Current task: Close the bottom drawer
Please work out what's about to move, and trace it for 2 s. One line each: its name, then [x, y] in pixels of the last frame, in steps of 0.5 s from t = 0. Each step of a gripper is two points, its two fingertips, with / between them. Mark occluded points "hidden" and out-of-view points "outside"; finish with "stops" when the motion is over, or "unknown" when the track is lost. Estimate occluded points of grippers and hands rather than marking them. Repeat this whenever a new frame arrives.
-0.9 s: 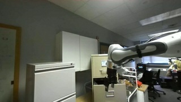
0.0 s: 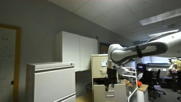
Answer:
gripper: [113, 87]/[107, 90] [111, 89]/[105, 93] [101, 97]/[99, 100] [102, 94]/[102, 94] [100, 92]/[100, 92]

